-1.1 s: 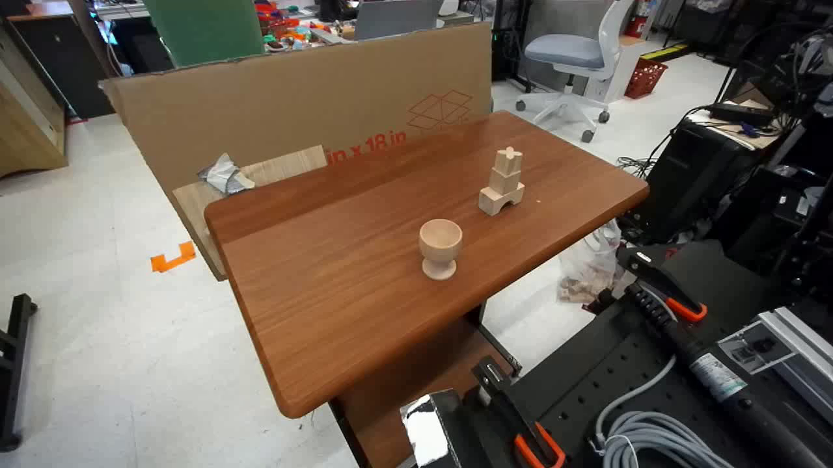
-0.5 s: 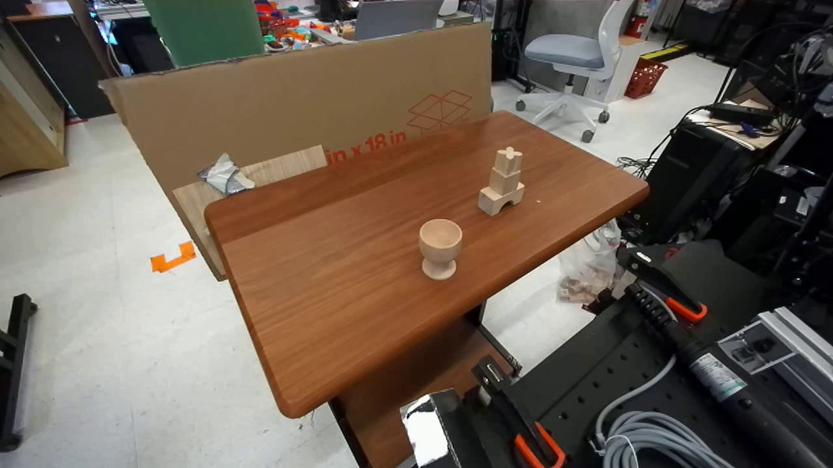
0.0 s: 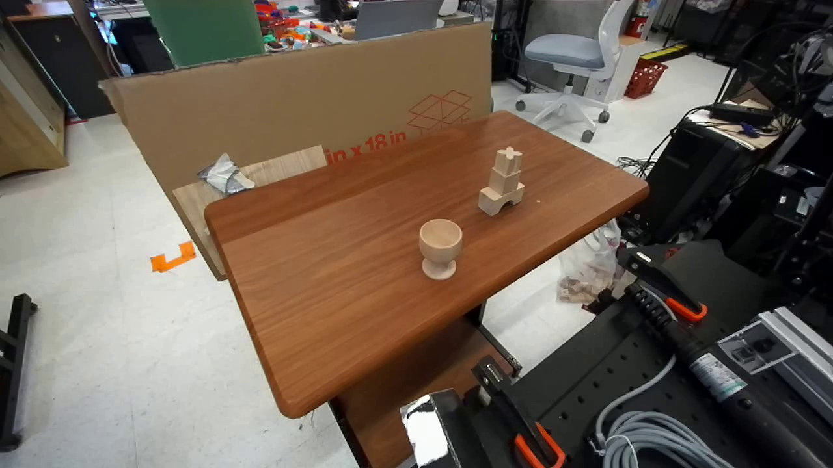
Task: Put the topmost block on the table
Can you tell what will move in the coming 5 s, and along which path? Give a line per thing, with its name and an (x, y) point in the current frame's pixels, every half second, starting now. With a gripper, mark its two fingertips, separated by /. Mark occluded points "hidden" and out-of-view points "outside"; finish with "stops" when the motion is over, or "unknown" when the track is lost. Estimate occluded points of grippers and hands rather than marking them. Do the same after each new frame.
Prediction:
small wooden block: (508, 160) (508, 160) (508, 160) (508, 160) (508, 160) (508, 160) (510, 157) (511, 152) (536, 112) (570, 91) (594, 137)
gripper: outside (662, 31)/(617, 51) (611, 110)/(568, 135) (584, 132)/(539, 156) (561, 144)/(512, 166) (548, 147)/(500, 168) (533, 160)/(510, 170) (525, 158)/(511, 165) (533, 113)/(519, 119) (595, 83)/(580, 88) (610, 137)/(596, 142)

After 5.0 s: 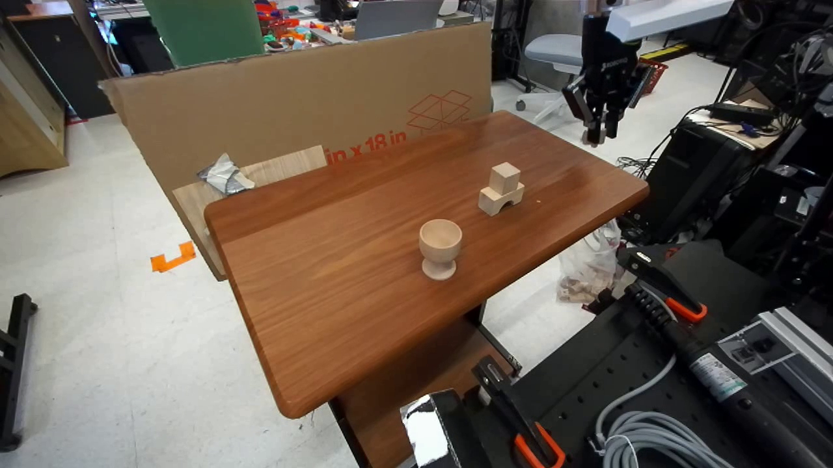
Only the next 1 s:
small wooden block: (594, 137) (585, 156) (582, 158)
gripper: (610, 137)/(596, 142) (600, 158)/(587, 163) (603, 155)/(580, 164)

